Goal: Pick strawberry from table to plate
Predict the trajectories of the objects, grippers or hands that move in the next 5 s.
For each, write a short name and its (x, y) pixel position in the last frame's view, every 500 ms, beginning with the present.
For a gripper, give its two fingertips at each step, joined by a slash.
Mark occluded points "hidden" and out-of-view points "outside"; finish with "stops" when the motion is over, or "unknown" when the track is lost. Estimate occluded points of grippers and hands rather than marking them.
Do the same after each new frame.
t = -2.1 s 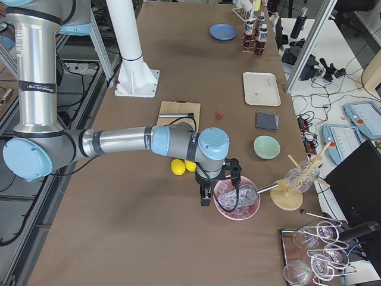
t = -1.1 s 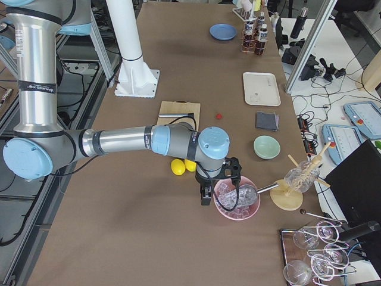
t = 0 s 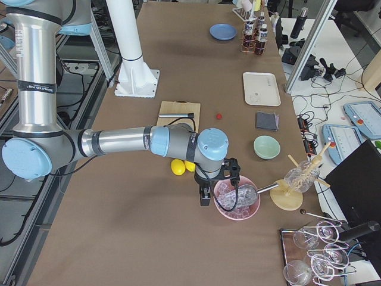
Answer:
robot's left gripper: outside outside outside outside outside/(211, 3) (218, 10)/(217, 15) (219, 17)/(218, 22) (221, 20)/(220, 25) (222, 23)/(222, 27) (222, 24)/(222, 28) (221, 26)/(222, 29)
robot's right gripper: (202, 179)/(203, 201) (201, 179)/(202, 201) (201, 179)/(202, 201) (201, 179)/(202, 201) (202, 177)/(203, 199) (202, 175)/(204, 197) (201, 172)/(204, 193) stops

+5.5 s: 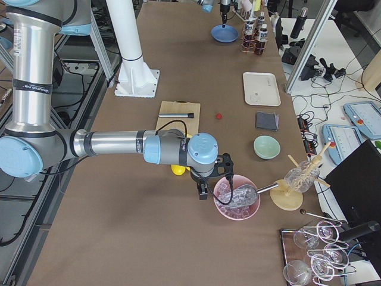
blue plate: (225, 33) (219, 47) (214, 60) (208, 73) (206, 80) stops
robot's left gripper: (222, 28)/(222, 28) (225, 26)/(225, 26) (215, 42)/(215, 42) (204, 65)/(204, 65) (200, 72)/(201, 73) (200, 71)/(202, 73) (209, 58)/(212, 61) (216, 39)/(216, 43) (214, 21)/(213, 26) (213, 17)/(212, 22) (213, 17)/(212, 22)
robot's right gripper: (199, 172)/(202, 194) (199, 172)/(202, 194) (201, 168)/(204, 189) (207, 159)/(210, 179) (207, 156)/(211, 176) (212, 146)/(215, 165) (221, 119)/(223, 137) (220, 99)/(220, 112) (220, 102)/(221, 114) (218, 109)/(219, 119) (219, 113)/(219, 119)

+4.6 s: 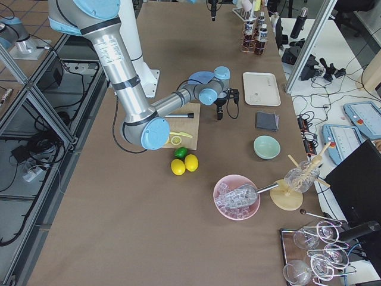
robot's left gripper: (213, 17)/(212, 22) (213, 17)/(212, 22) (213, 17)/(212, 22) (213, 18)/(212, 23) (213, 18)/(212, 22) (213, 17)/(212, 22) (213, 17)/(212, 22) (213, 17)/(212, 22) (213, 17)/(212, 22) (215, 12)/(214, 17) outside
robot's right gripper: (218, 110)/(219, 120) (219, 113)/(219, 119) (221, 107)/(222, 111) (212, 86)/(212, 90) (201, 81)/(200, 85) (202, 81)/(202, 85) (204, 82)/(204, 85) (205, 81)/(205, 87) (211, 76)/(211, 86) (226, 89)/(227, 102) (231, 139)/(236, 155)

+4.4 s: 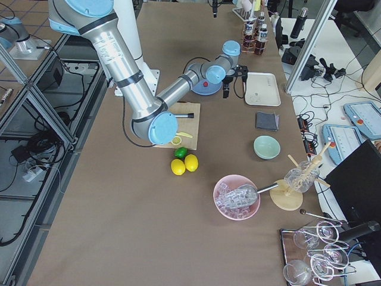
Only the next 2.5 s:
robot's left gripper: (214, 14)/(213, 18) outside/(215, 2) outside outside outside outside
robot's right gripper: (224, 85)/(224, 98) (232, 131)/(236, 147) (227, 177)/(234, 198) (226, 186)/(232, 208) (226, 188)/(231, 210) (224, 188)/(229, 211)

